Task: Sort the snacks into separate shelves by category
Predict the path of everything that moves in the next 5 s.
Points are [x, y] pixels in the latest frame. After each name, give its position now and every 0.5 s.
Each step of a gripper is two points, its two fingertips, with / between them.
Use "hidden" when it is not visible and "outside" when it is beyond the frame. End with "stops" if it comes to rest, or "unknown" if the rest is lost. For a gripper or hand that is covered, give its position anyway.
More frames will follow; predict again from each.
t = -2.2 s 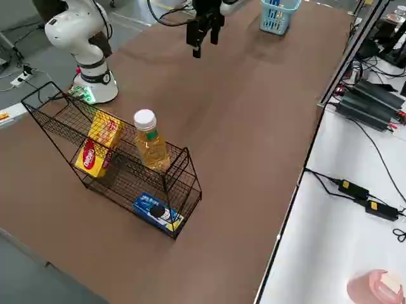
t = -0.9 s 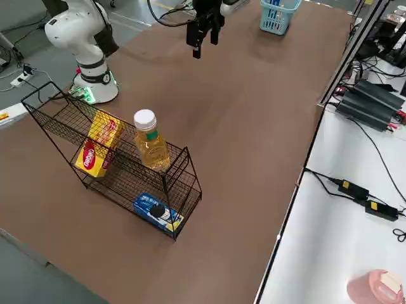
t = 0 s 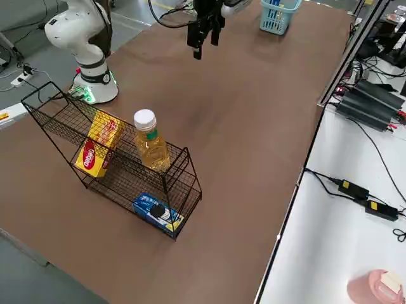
blue Oreo box: [273, 9] [273, 9] [273, 9] [273, 9] [272, 8] [270, 6] [268, 3] [253, 14] [230, 35] [225, 44] [220, 53]
robot's left gripper: outside outside outside outside outside outside outside outside [233, 20]/[236, 17] [215, 43]/[220, 39] [217, 49]/[221, 45]
robot's right gripper: [198, 58]/[214, 45] [198, 58]/[214, 45] [198, 58]/[214, 45] [198, 58]/[214, 45] [198, 58]/[214, 45] [198, 58]/[213, 46] [198, 59]/[214, 46] [198, 59]/[214, 46] [199, 59]/[215, 46] [202, 61]/[217, 48] [208, 64]/[222, 51]

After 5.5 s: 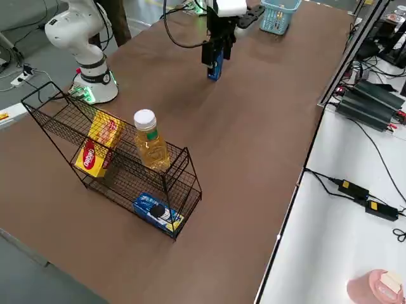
robot's left gripper: [217, 52]/[222, 46] [224, 41]/[230, 34] outside outside outside outside outside [289, 3]/outside [286, 9]/[276, 5] [284, 12]/[274, 9] [282, 15]/[275, 13]
robot's right gripper: [211, 73]/[226, 59] [220, 72]/[233, 58] [241, 54]/[254, 43] [237, 45]/[246, 35] [229, 47]/[236, 37] [220, 47]/[226, 37] [217, 46]/[223, 36] [215, 48]/[221, 38] [214, 51]/[220, 42] stops

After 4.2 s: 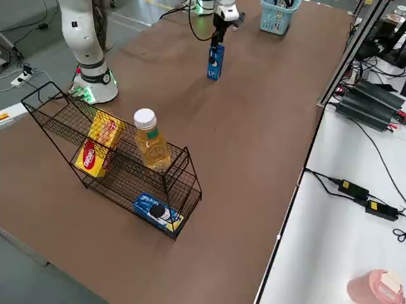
blue Oreo box: [215, 62] [215, 62] [215, 62] [215, 62] [215, 62] [215, 63] [214, 67] [208, 75] [184, 102] [159, 128] [147, 144]
yellow wafer pack: [280, 15] [280, 15] [280, 15] [280, 15] [280, 15] [281, 13] [285, 6] [286, 2] [278, 11] [269, 19] [253, 38]
robot's left gripper: [285, 10]/[275, 6] [283, 14]/[274, 11] [281, 16]/[275, 14] [280, 17]/[274, 15] [279, 17]/[276, 15] [283, 14]/[280, 12] [288, 3]/[285, 2] outside outside [276, 10]/[272, 8] [251, 43]/[247, 42]
robot's right gripper: [215, 52]/[221, 42] [216, 53]/[221, 44] [216, 54]/[221, 45] [215, 56]/[221, 47] [215, 58]/[221, 49] [217, 58]/[220, 53] [218, 58]/[221, 53] [215, 67]/[218, 64] [196, 96]/[201, 97] [166, 124]/[172, 125] [156, 130]/[161, 131]

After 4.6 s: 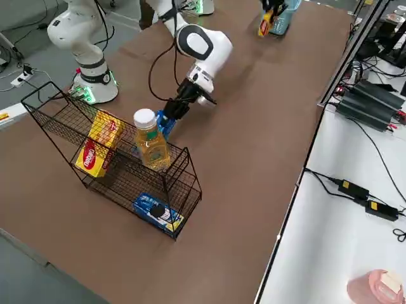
blue Oreo box: [154, 134] [146, 146] [137, 158] [132, 164] [128, 167] [127, 169] [128, 171] [129, 173] [130, 177] stops
yellow wafer pack: [268, 21] [250, 42] [232, 64] [227, 71] [226, 74] stops
robot's left gripper: [272, 18]/[268, 16] [245, 49]/[240, 47] [234, 64]/[230, 62] [229, 70]/[225, 68] [231, 70]/[225, 68] [243, 62]/[229, 58] [283, 17]/[267, 13] outside outside outside outside
robot's right gripper: [163, 125]/[168, 126] [155, 133]/[160, 134] [148, 144]/[152, 144] [139, 151]/[143, 150] [137, 154]/[141, 153] [135, 154]/[141, 153] [136, 152]/[145, 151] [147, 146]/[157, 145] [181, 120]/[193, 117] [208, 90]/[223, 84] [218, 83]/[236, 75]

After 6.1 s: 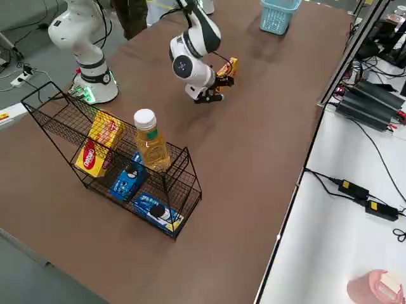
robot's right gripper: [212, 88]/[229, 85] [214, 93]/[229, 87] [219, 84]/[235, 85] [211, 82]/[227, 84] [207, 85]/[223, 86] [209, 85]/[224, 86] [212, 83]/[227, 85] [215, 84]/[226, 85] [221, 83]/[224, 83] [222, 84]/[225, 84] [224, 71]/[227, 70]

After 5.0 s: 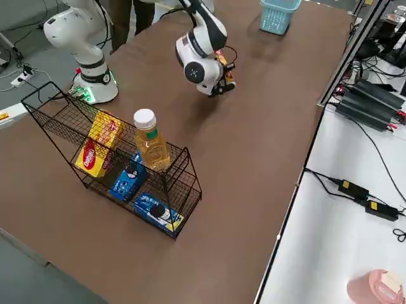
yellow wafer pack: [223, 68] [208, 79] [193, 91] [186, 100] [184, 107] [182, 114] [177, 128] [171, 143] [164, 155] [156, 164] [152, 169]
robot's right gripper: [224, 71]/[227, 70] [211, 81]/[214, 79] [205, 86]/[208, 84] [207, 74]/[209, 72] [202, 78]/[203, 77] [200, 89]/[200, 88] [201, 108]/[201, 107] [190, 122]/[190, 119] [182, 125]/[183, 123] [179, 128]/[181, 121] [179, 128]/[182, 119]

